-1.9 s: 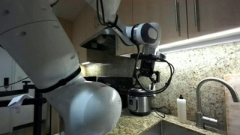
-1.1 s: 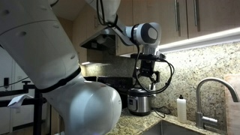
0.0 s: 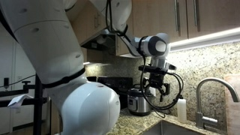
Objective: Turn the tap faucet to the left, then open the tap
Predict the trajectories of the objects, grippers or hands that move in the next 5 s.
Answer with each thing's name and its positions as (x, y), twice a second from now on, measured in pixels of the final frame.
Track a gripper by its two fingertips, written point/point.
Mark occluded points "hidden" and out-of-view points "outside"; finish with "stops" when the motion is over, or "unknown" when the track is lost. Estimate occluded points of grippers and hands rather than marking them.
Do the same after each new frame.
gripper: (160, 102)/(146, 96) (173, 120)/(160, 108) (222, 123)/(197, 111) (238, 126)/(209, 114) outside outside outside outside outside outside outside

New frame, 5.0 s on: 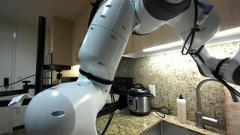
curved steel faucet spout: (216, 89) (216, 89) (216, 89) (216, 89) (216, 89) (216, 89) (216, 89) (216, 89) (216, 89) (215, 89) (211, 89)
gripper: outside outside/(238, 115) outside/(234, 111) (238, 96)/(230, 106) (238, 96)/(231, 107) (233, 97)/(227, 109) (223, 97)/(219, 109) (217, 98)/(212, 110) (214, 104)/(207, 116) (217, 101)/(207, 111) (219, 93)/(207, 103)

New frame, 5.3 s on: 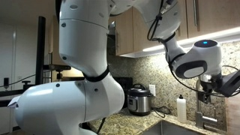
curved steel faucet spout: (208, 90) (206, 90) (204, 90) (201, 90) (198, 90) (195, 90) (192, 90) (189, 89) (186, 89) stops
gripper: (216, 93)/(206, 103) (213, 93)/(203, 102) (223, 95)/(211, 104) (220, 95)/(209, 104) (217, 97)/(206, 106) (192, 92)/(185, 99) (188, 91)/(181, 98) (181, 91)/(176, 98) (180, 92)/(174, 99) (204, 95)/(195, 102) (225, 111)/(213, 117)

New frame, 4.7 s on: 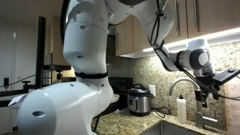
gripper: (216, 100)/(205, 107) (226, 117)/(214, 123) (227, 117)/(214, 123) (223, 119)/(214, 125) (217, 116)/(210, 121) (213, 115)/(208, 121) (213, 113)/(208, 119) (211, 113)/(207, 120) (211, 112)/(207, 120) (217, 113)/(207, 120) (215, 109)/(206, 118)

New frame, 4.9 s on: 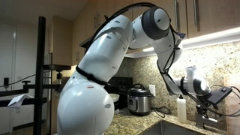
gripper: (216, 110)/(207, 118) (212, 108)/(204, 116) (210, 109)/(201, 117) (211, 109)/(203, 117) (212, 110)/(203, 117) (213, 110)/(205, 117) (213, 110)/(205, 117) (215, 111)/(206, 118) (212, 109)/(204, 116) (211, 107)/(203, 114) (211, 109)/(202, 116)

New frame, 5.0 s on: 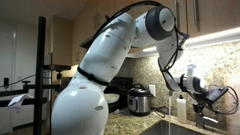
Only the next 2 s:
gripper: (211, 109)/(202, 116) (217, 114)/(207, 122) (220, 121)/(202, 124) (221, 116)/(195, 112) (216, 110)/(190, 105)

